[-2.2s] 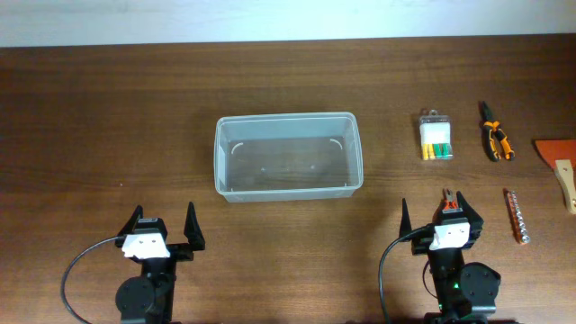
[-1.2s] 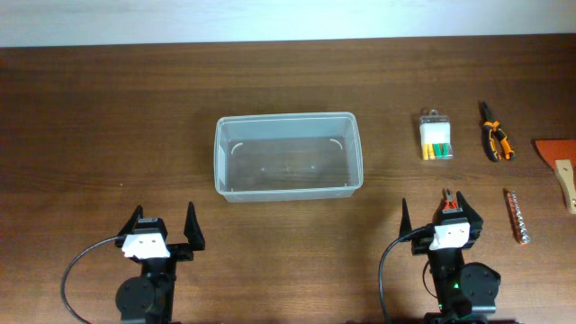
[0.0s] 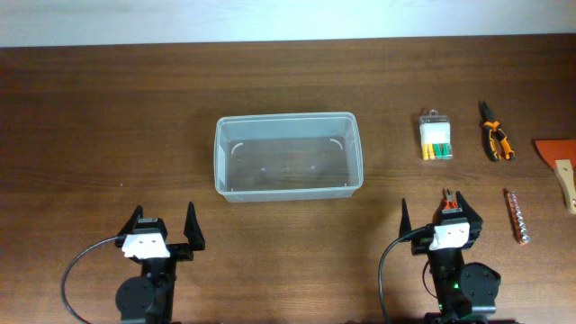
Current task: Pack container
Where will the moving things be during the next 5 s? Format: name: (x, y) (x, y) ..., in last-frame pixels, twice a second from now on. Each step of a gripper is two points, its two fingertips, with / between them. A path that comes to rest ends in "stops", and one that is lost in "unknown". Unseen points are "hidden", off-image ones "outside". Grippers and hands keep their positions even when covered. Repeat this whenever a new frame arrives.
robot's right gripper: (405, 201)/(454, 193) (402, 202)/(450, 194) (434, 195)/(489, 194) (421, 155)/(472, 150) (412, 127)/(455, 127) (427, 119)/(469, 120) (421, 124)/(461, 124) (416, 135)/(454, 135) (413, 141)/(450, 140) (416, 141)/(454, 140) (418, 143)/(455, 140)

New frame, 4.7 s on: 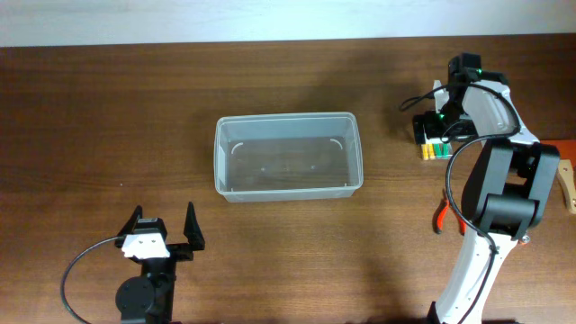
clear pack of yellow and green bits: (436, 136) (436, 136) (436, 136) (436, 136) (435, 136) (433, 136) (412, 125) (385, 111) (359, 97) (288, 144) (289, 159)
robot's right gripper: (418, 142)/(456, 140) (417, 142)/(454, 140) (416, 143)/(453, 141) (413, 142)/(450, 141) (411, 146)/(448, 145) (417, 143)/(442, 143) (422, 139)/(442, 138) (422, 96)/(443, 93) (347, 103)/(366, 92) (281, 155)/(293, 134) (287, 179)/(296, 159)

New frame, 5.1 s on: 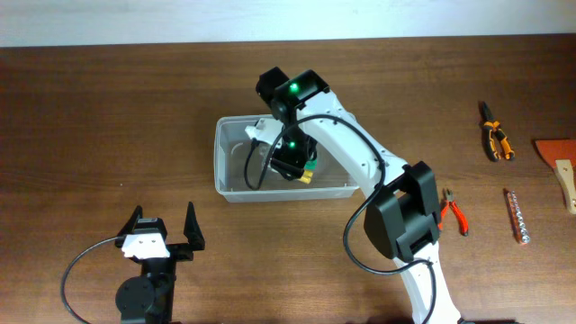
clear pack of yellow and green bits: (290, 162) (300, 170) stops
robot's right gripper: (288, 179)/(298, 157) (295, 171)/(308, 148) (302, 158)/(326, 126) (457, 93)/(505, 91) (478, 101)/(520, 105) (466, 130)/(505, 133) (466, 143)/(504, 147) (464, 149)/(501, 153) (465, 146)/(502, 149) (456, 143)/(494, 143) (458, 146)/(495, 146)

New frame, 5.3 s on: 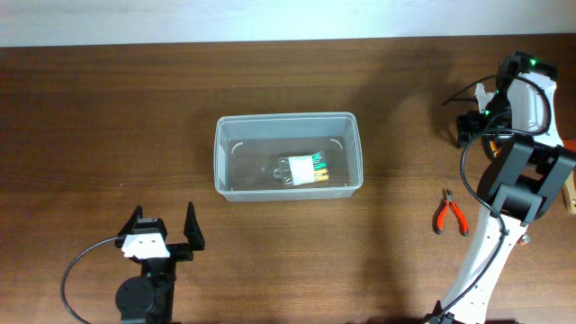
orange and black long-nose pliers: (495, 133) (493, 133) (490, 132) (490, 132) (490, 131) (492, 129) (494, 127) (462, 96) (392, 79) (331, 101) (311, 129)
robot's right gripper: (459, 146)/(495, 146) (467, 146)/(489, 146) (470, 146)/(484, 146) (473, 145)/(487, 147) (474, 143)/(485, 145) (477, 143)/(481, 144) (479, 145)/(482, 145) (475, 104)/(478, 104) (378, 89)/(381, 88) (317, 108)/(320, 106) (304, 148)/(307, 145)

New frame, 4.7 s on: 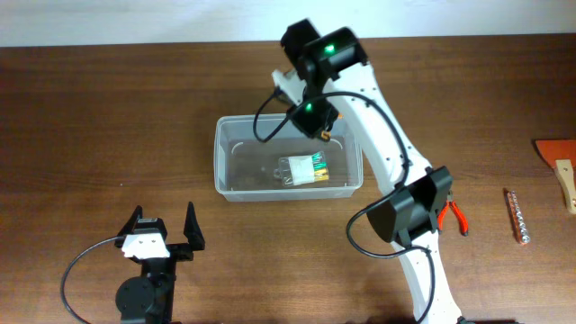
orange and black long-nose pliers: (314, 116) (310, 137) (307, 151) stops
robot's right gripper: (309, 130)/(311, 128) (305, 154)/(308, 151) (309, 170)/(312, 167) (308, 178)/(320, 166) (341, 120)/(381, 97) (446, 154)/(502, 153) (419, 193)/(463, 198) (408, 201)/(449, 209) (410, 207)/(452, 213) (416, 212)/(458, 216) (414, 217)/(456, 221)

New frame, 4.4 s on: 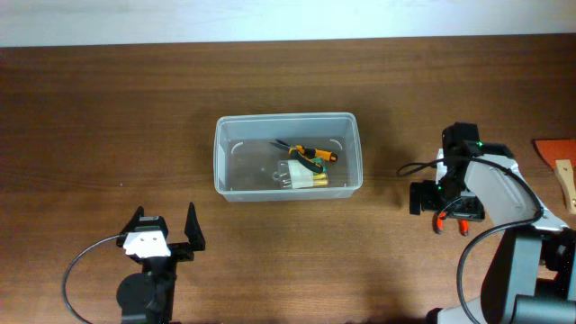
small red-handled cutters: (451, 212) (451, 212) (451, 212) (451, 212) (449, 211) (447, 210) (448, 210) (448, 211) (452, 208) (456, 201) (450, 156)
robot's right gripper: (416, 212)/(458, 217) (414, 216)/(456, 220) (411, 216)/(452, 222) (408, 214)/(449, 222) (407, 210)/(446, 218) (405, 209)/(442, 216) (425, 214)/(448, 221) (433, 216)/(443, 220) (436, 215)/(441, 217) (440, 208)/(442, 208) (443, 162)/(446, 162)

